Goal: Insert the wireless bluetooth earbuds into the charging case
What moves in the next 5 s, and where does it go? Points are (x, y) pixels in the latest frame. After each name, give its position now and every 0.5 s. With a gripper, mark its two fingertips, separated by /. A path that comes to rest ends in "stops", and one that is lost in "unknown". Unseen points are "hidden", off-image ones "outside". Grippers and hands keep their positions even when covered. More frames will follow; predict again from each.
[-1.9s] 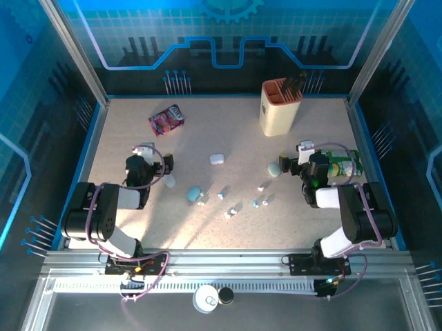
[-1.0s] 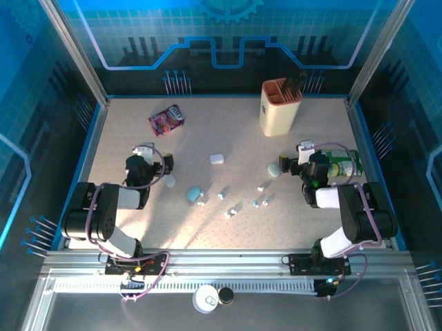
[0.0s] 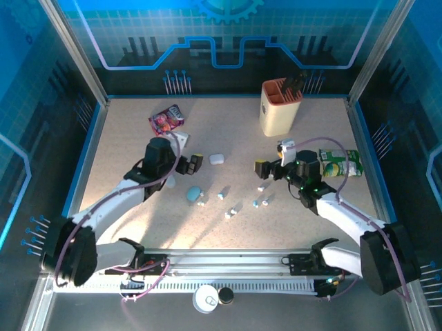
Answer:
white charging case: (217, 159) (217, 159) (218, 160) (220, 160) (220, 163) (232, 170) (243, 176) (244, 177) (244, 176) (247, 171) (246, 172)
robot's left gripper: (177, 146)/(199, 156) (201, 146)/(214, 163) (210, 152)/(217, 170) (214, 159)/(217, 170) (214, 163)/(217, 171) (230, 162)/(232, 172) (240, 173)/(241, 184) (239, 174)/(240, 185) (237, 168)/(241, 190) (230, 172)/(239, 196) (236, 180)/(238, 199)
robot's right gripper: (257, 160)/(278, 153) (242, 181)/(258, 171) (243, 182)/(260, 171) (244, 182)/(261, 172) (247, 180)/(265, 173) (253, 172)/(267, 172) (249, 174)/(256, 175) (246, 177)/(251, 177) (249, 175)/(250, 175) (257, 169)/(258, 167) (251, 177)/(251, 175)

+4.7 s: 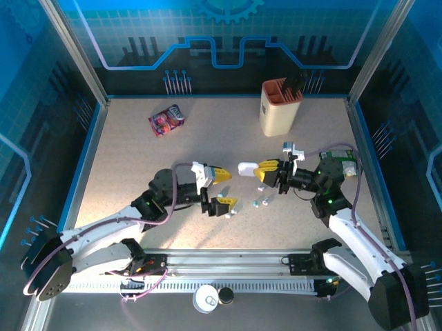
white charging case: (249, 169) (244, 174) (240, 178) (236, 182) (230, 185) (224, 187) (222, 188) stops
robot's left gripper: (231, 177)/(237, 199) (238, 182)/(240, 195) (239, 185)/(239, 188) (238, 188)/(239, 192) (228, 192)/(229, 196) (222, 190)/(223, 195) stops
robot's right gripper: (257, 169)/(257, 167) (249, 180)/(249, 178) (247, 183)/(247, 179) (246, 173)/(252, 160) (258, 162)/(271, 153) (260, 184)/(276, 182) (253, 194)/(269, 192) (251, 196)/(266, 195) (255, 204)/(269, 204) (260, 200)/(268, 200) (262, 204)/(269, 204)

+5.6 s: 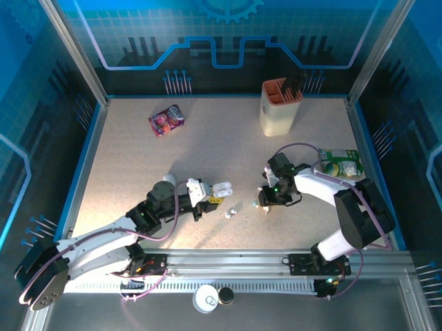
white charging case: (222, 190) (222, 190) (222, 190) (224, 190) (225, 191) (228, 190) (233, 189) (235, 188) (235, 186) (221, 185) (215, 185)
white earbud: (267, 210) (267, 210) (267, 211) (263, 199) (258, 188) (253, 182) (246, 185) (243, 189) (240, 191) (226, 189) (220, 188)
robot's left gripper: (222, 194)/(223, 198) (222, 194)/(224, 198) (222, 194)/(224, 198) (222, 194)/(224, 198) (223, 194)/(224, 198) (230, 195)/(231, 198) (235, 195)/(236, 198) (236, 193)/(237, 196) (236, 192)/(237, 195) (220, 189)/(222, 192) (213, 190)/(215, 194)
robot's right gripper: (263, 204)/(269, 203) (264, 206)/(272, 205) (265, 208)/(270, 207) (263, 196)/(267, 196) (260, 182)/(263, 180) (250, 182)/(252, 179) (243, 184)/(245, 181) (243, 187)/(245, 184) (245, 188)/(251, 178) (256, 181)/(265, 179) (230, 197)/(239, 195)

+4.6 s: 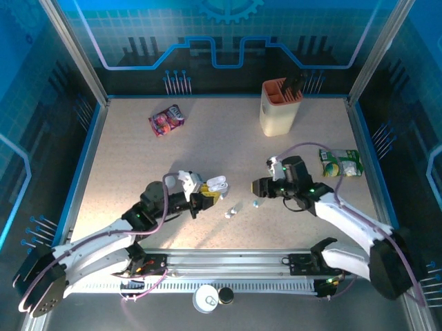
white charging case: (217, 184) (214, 185) (213, 185) (213, 185) (213, 185) (211, 184) (203, 183) stops
white earbud: (222, 188) (220, 188) (218, 188) (218, 188) (218, 187) (216, 186) (208, 185) stops
robot's left gripper: (218, 189)/(219, 193) (213, 190)/(215, 194) (215, 192)/(216, 195) (216, 192)/(217, 195) (214, 189)/(215, 193) (213, 188)/(214, 192) (204, 188)/(206, 192) stops
robot's right gripper: (253, 186)/(262, 184) (226, 200)/(235, 197) (226, 208)/(234, 206) (231, 213)/(238, 210) (230, 216)/(235, 213) (233, 211)/(235, 210) (239, 184)/(241, 182) (234, 192)/(240, 186) (227, 193)/(238, 185) (230, 192)/(243, 186) (233, 205)/(245, 198)

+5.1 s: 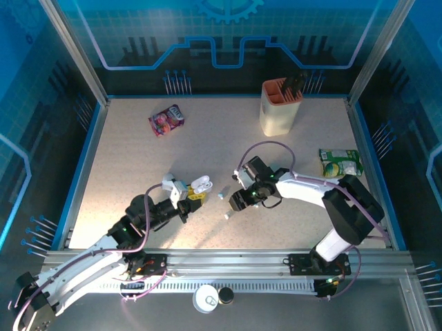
white charging case: (202, 185) (202, 185) (202, 185) (202, 186) (203, 186) (204, 186) (208, 187) stops
white earbud: hidden (240, 198) (240, 199) hidden (238, 201) (238, 194) (227, 188) (215, 185) (208, 189) stops
robot's left gripper: (203, 189)/(205, 193) (203, 190)/(205, 193) (203, 190)/(205, 193) (204, 190)/(206, 194) (204, 191)/(206, 194) (204, 191)/(207, 195) (208, 195)/(210, 198) (210, 193)/(212, 196) stops
robot's right gripper: (233, 205)/(245, 199) (228, 195)/(238, 188) (229, 199)/(237, 192) (237, 200)/(243, 197) (239, 198)/(242, 197) (242, 188)/(245, 186) (232, 174)/(234, 171) (216, 182)/(218, 179) (211, 186)/(213, 183) (208, 190)/(210, 186) (211, 187)/(217, 176)

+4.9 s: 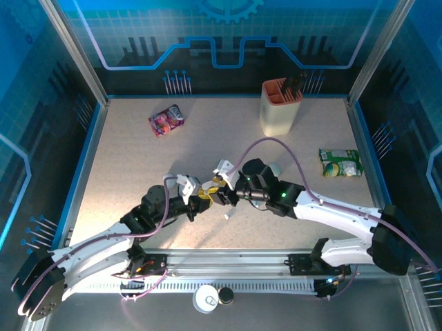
white charging case: (210, 188) (210, 191) (210, 194) (213, 198) (221, 201) (227, 194) (233, 177) (227, 162) (227, 157) stops
robot's left gripper: (212, 193)/(214, 196) (212, 192)/(214, 196) (211, 197)/(213, 200) (211, 198)/(213, 202) (223, 204)/(224, 208) (224, 198)/(227, 210) (203, 180)/(219, 199) (187, 176)/(208, 189) (185, 177)/(204, 187) (185, 190)/(198, 198) (186, 193)/(195, 198)
robot's right gripper: (209, 191)/(214, 181) (214, 171)/(222, 162) (211, 183)/(217, 176) (222, 194)/(228, 182) (229, 208)/(229, 193) (228, 203)/(228, 199) (236, 178)/(239, 177) (229, 163)/(231, 163) (227, 155)/(238, 155) (238, 163)/(250, 162) (241, 165)/(253, 163)

